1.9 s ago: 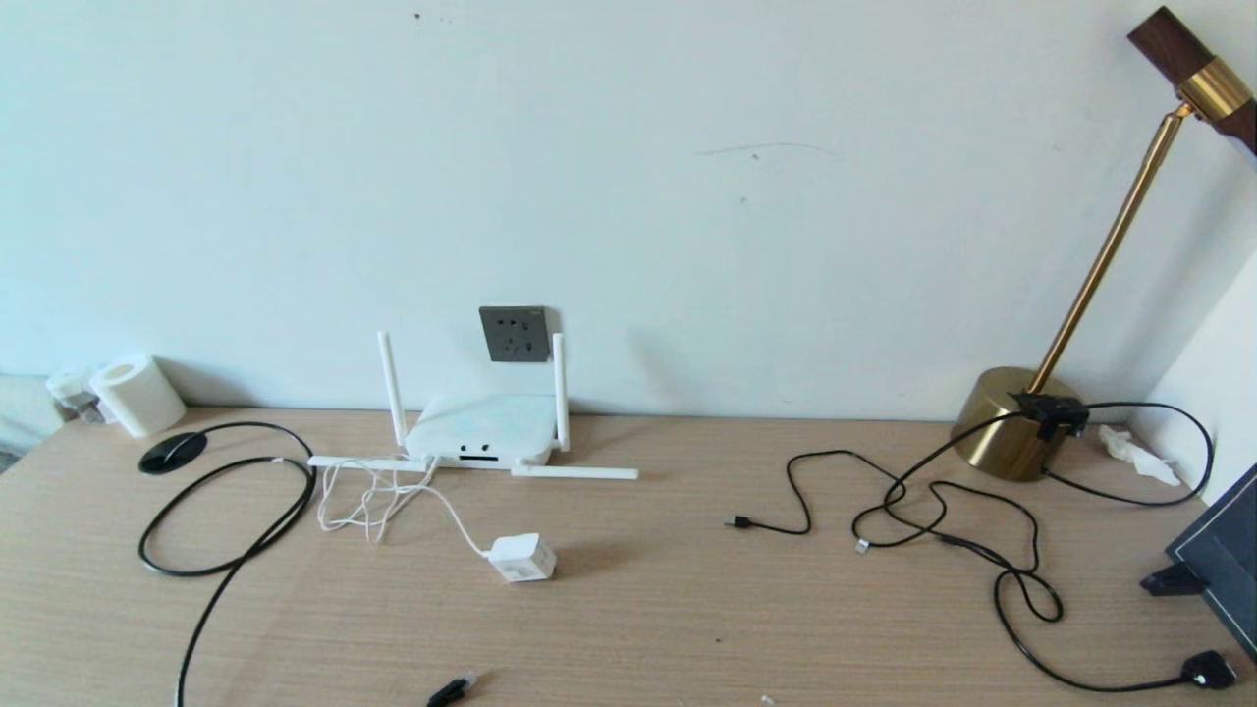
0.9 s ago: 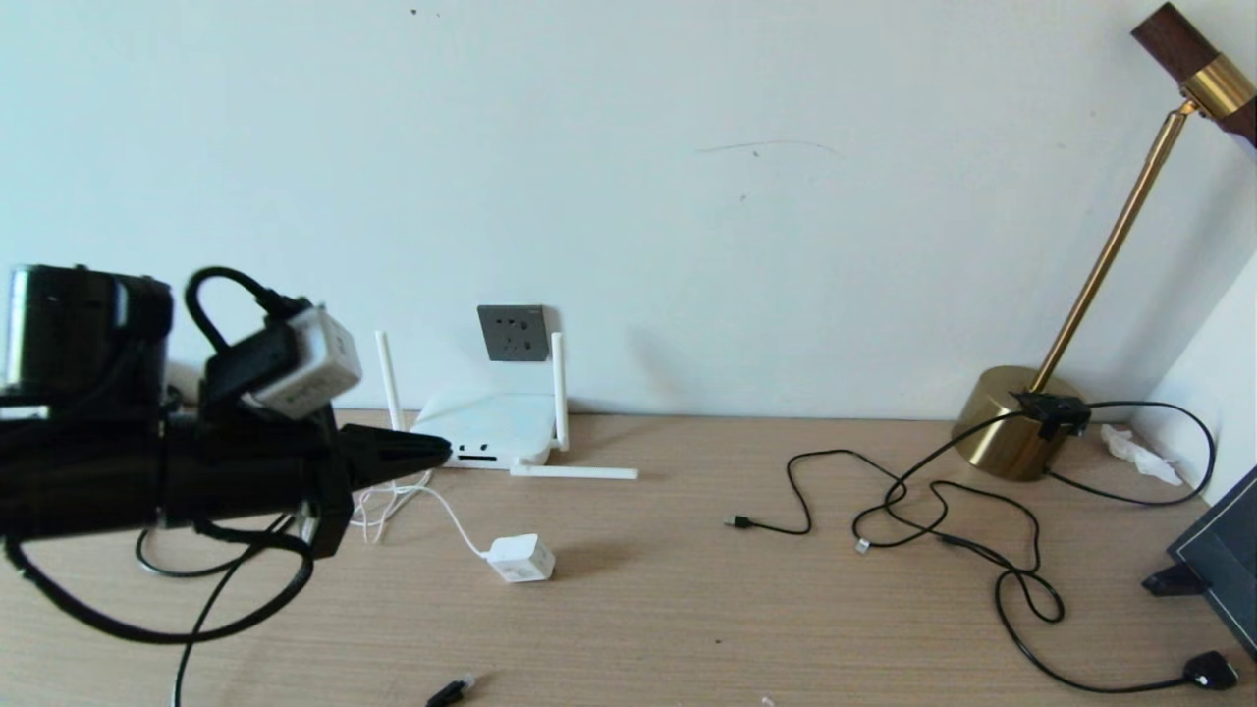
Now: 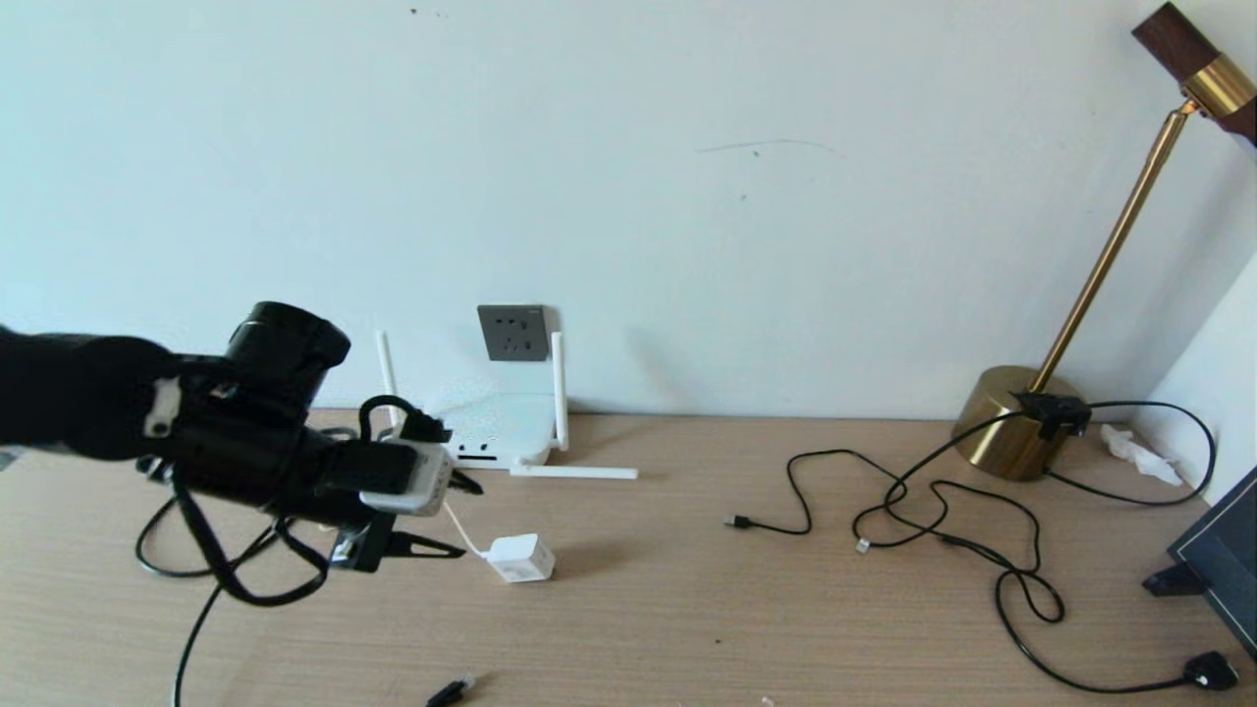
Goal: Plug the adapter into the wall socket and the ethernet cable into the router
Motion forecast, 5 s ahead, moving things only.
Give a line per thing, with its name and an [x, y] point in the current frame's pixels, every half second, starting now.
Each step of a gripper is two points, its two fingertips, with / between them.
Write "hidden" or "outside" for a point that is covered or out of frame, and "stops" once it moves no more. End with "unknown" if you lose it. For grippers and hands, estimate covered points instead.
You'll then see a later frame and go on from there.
white power adapter: [521, 558] [521, 558] [521, 558] [521, 558] [521, 560] [521, 564] [521, 568] [431, 546] [309, 513] [165, 428] [129, 366]
left gripper: [467, 552]/[483, 491] [475, 559]/[511, 480] [522, 605]/[552, 517] [519, 617]/[552, 528] [520, 614]/[549, 537] [522, 605]/[544, 543] [524, 596]/[539, 550] [441, 557]/[447, 533] [327, 507]/[323, 507] [184, 403]/[169, 433] [147, 330]/[126, 376]

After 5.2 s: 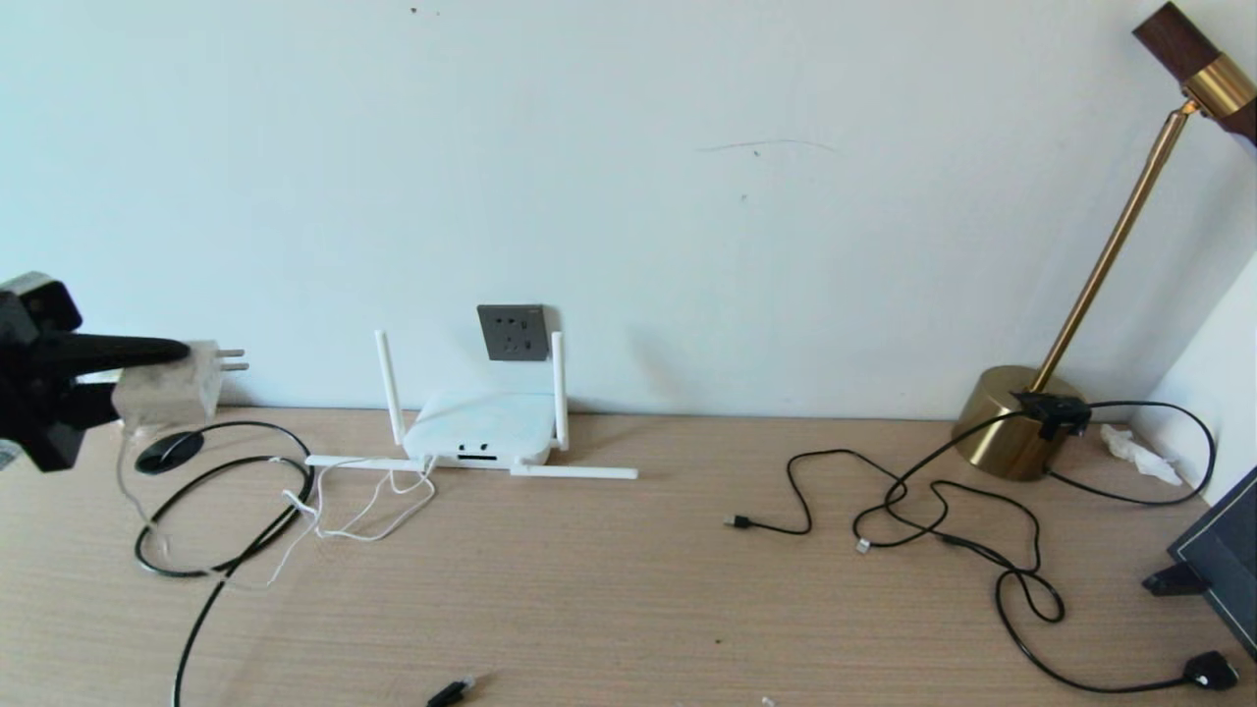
white power adapter: [169, 385] [156, 345] [147, 344] [159, 384] [192, 420] [282, 426] [403, 449] [413, 393] [449, 385] [470, 373] [477, 359]
left gripper: [191, 350]/[169, 393] [173, 310]/[150, 362] [163, 312]/[142, 364] [177, 357]/[157, 398] [214, 398]/[195, 421] [304, 408]/[287, 421] [422, 440]/[403, 444] [438, 387]/[400, 392] [468, 378]/[435, 383] [488, 366]/[455, 372] [495, 353]/[462, 359]

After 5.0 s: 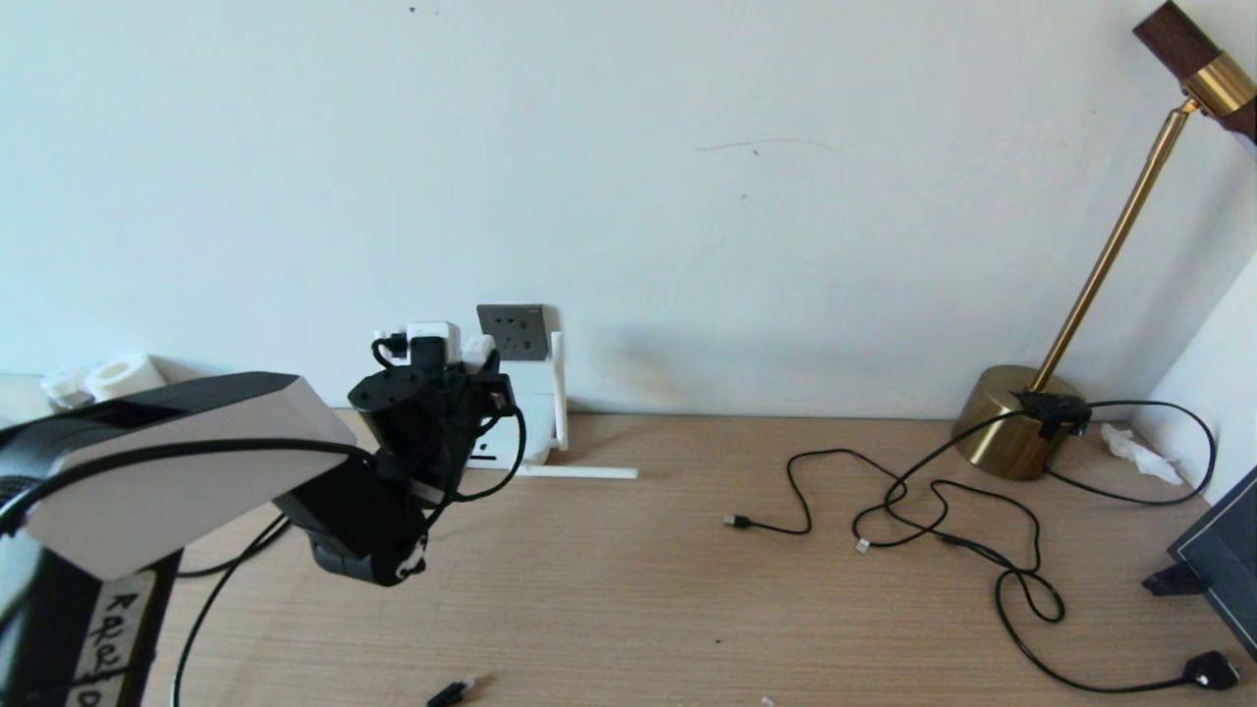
white power adapter: [477, 359] [479, 350] [486, 342] [490, 343] stops
left gripper: [495, 353]/[462, 359] [498, 344]/[463, 350] [506, 336]/[470, 342] stops

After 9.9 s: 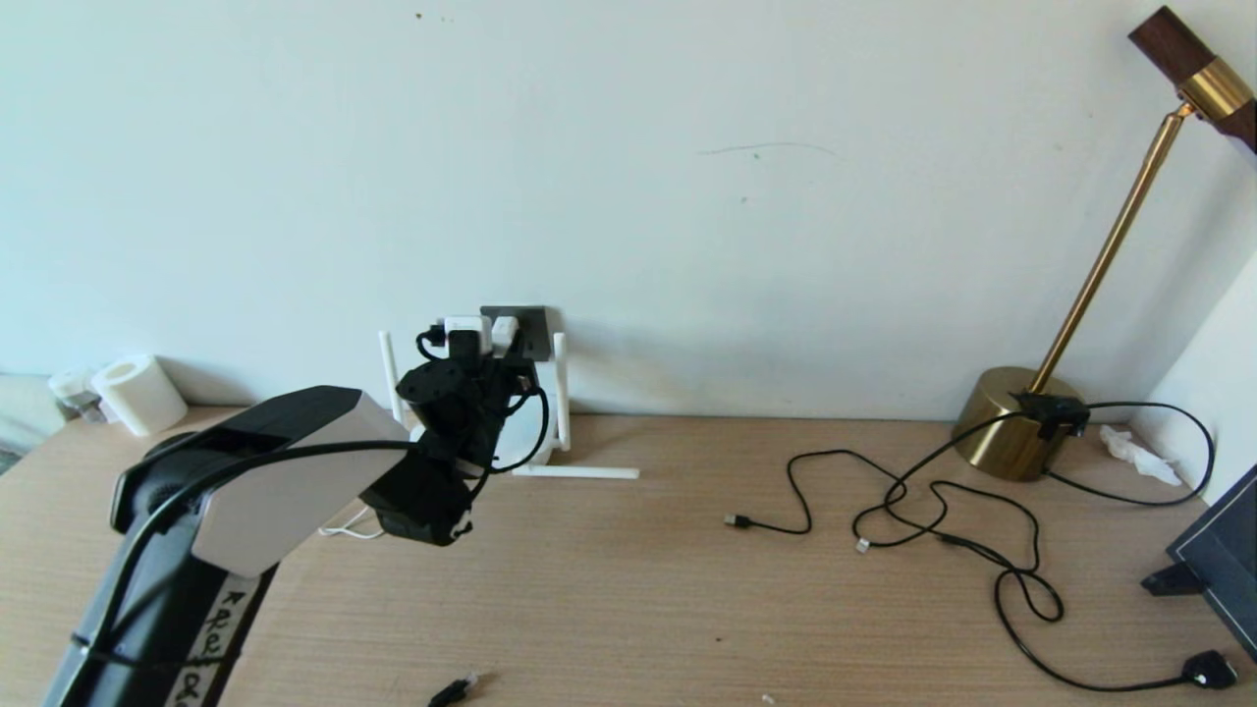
left gripper: [522, 330]/[489, 336] [530, 334]/[474, 336] [533, 338]/[460, 337] [527, 337]/[440, 327] [490, 429]/[405, 374] [441, 612]/[379, 534] [419, 705]/[386, 705] [403, 705]/[405, 688] [403, 705]/[425, 661] [408, 705]/[435, 660] [414, 705]/[439, 662]

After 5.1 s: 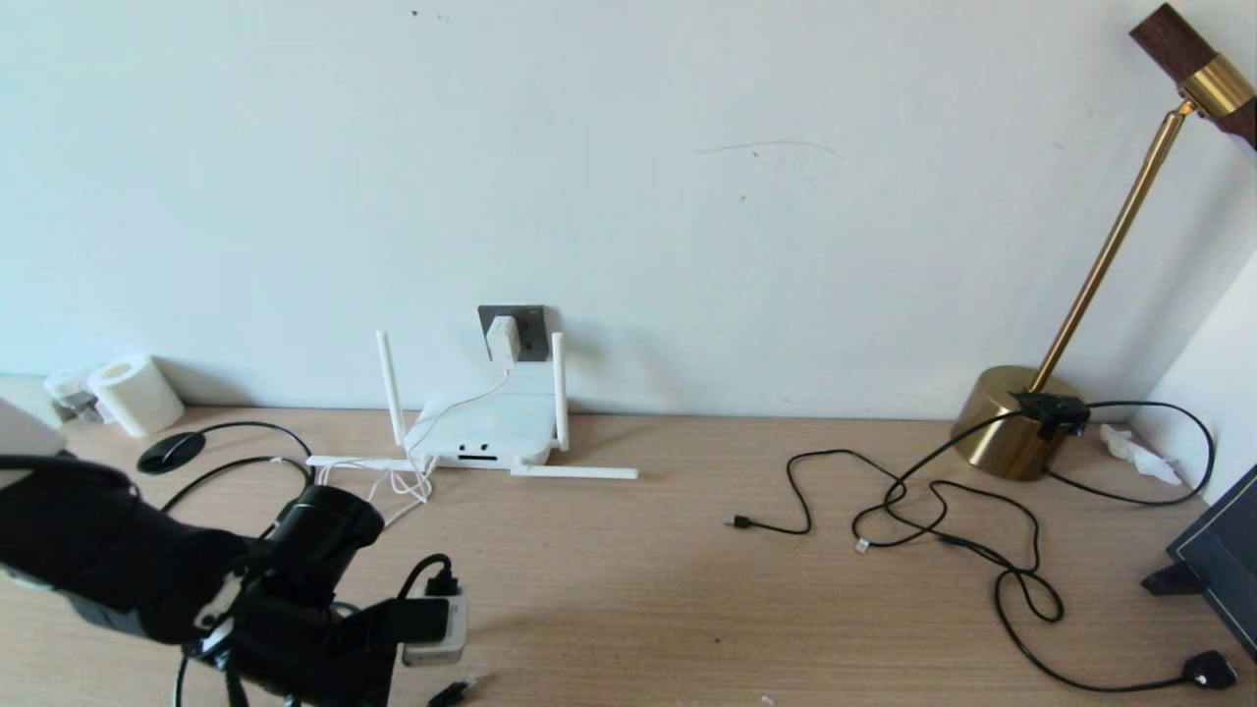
black ethernet cable plug: [452, 691] [452, 693] [474, 623] [499, 548] [516, 470] [545, 425] [635, 451] [727, 465] [821, 483] [851, 501] [880, 495]
left gripper: [414, 705]/[440, 662] [418, 705]/[438, 667] [446, 636]/[459, 606] [475, 560]/[481, 539] [493, 482]/[493, 468] [513, 435]/[513, 421] [600, 460]/[600, 446] [693, 472]/[693, 458] [790, 488]/[790, 472] [823, 504]/[823, 488] [856, 499]/[856, 483]
right gripper: outside outside outside outside outside outside outside [1059, 494]/[1067, 482] [953, 481]/[961, 467] [938, 514]/[948, 475] [919, 548]/[935, 483]

